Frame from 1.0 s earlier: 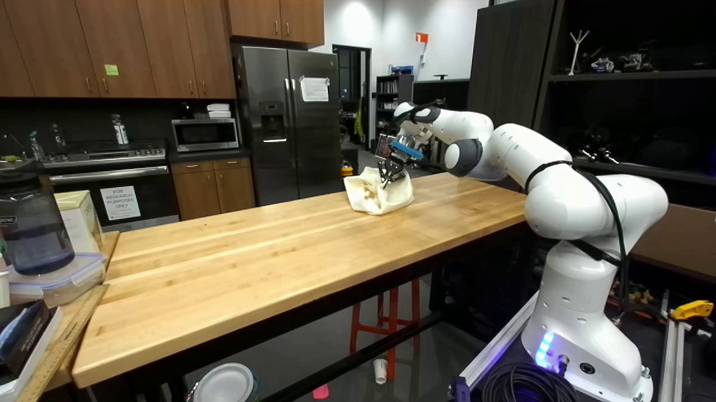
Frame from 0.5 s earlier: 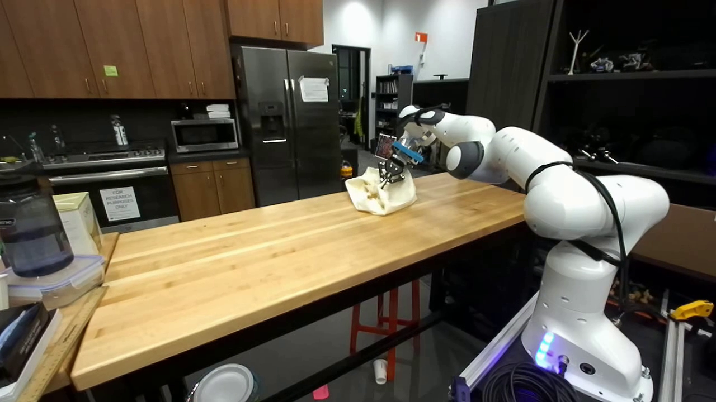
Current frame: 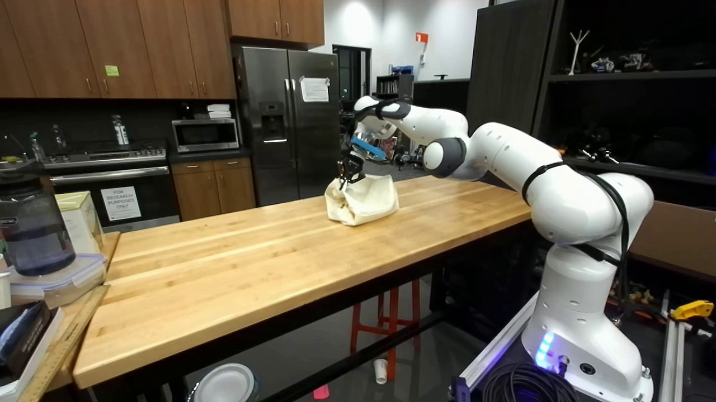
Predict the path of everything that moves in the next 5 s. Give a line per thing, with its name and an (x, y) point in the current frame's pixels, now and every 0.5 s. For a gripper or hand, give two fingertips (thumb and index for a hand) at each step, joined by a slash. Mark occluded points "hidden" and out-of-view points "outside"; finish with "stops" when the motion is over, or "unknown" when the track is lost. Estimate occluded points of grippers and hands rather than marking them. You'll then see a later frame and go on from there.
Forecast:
cream cloth: (361, 200) (345, 208) (330, 216) (315, 225) (299, 232) (289, 235) (289, 228) (300, 214) (312, 204) (321, 199) (328, 197)
gripper: (343, 189)/(342, 189) (322, 203)/(321, 203) (309, 224)/(308, 224) (291, 244)/(290, 244) (277, 256)/(277, 257) (269, 262)/(269, 262) (270, 251)/(269, 251) (292, 220)/(292, 220) (312, 209)/(311, 209) (324, 204)/(323, 204) (333, 205)/(332, 205)

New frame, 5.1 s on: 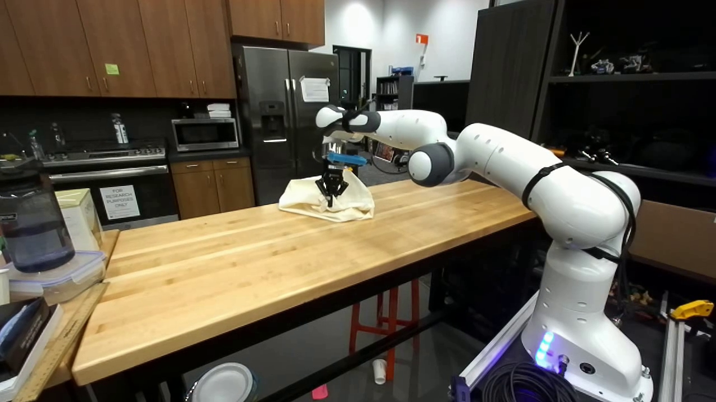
cream cloth: (329, 197) (325, 204) (321, 211) stops
hand on the left: outside outside outside outside outside outside outside (305, 178)/(301, 180) outside (150, 201)/(145, 202) outside
hand on the right: outside outside outside outside outside outside outside (377, 178)/(381, 182) (289, 188)/(291, 194) (222, 205)/(226, 211) outside
gripper: (332, 206)/(331, 206) (321, 209)/(320, 209) (312, 205)/(311, 205) (313, 207)/(304, 211) (301, 192)/(283, 205) (281, 173)/(261, 187) (269, 152)/(249, 164) (267, 145)/(249, 156) (285, 146)/(264, 154) (310, 156)/(287, 163) (320, 163)/(298, 173)

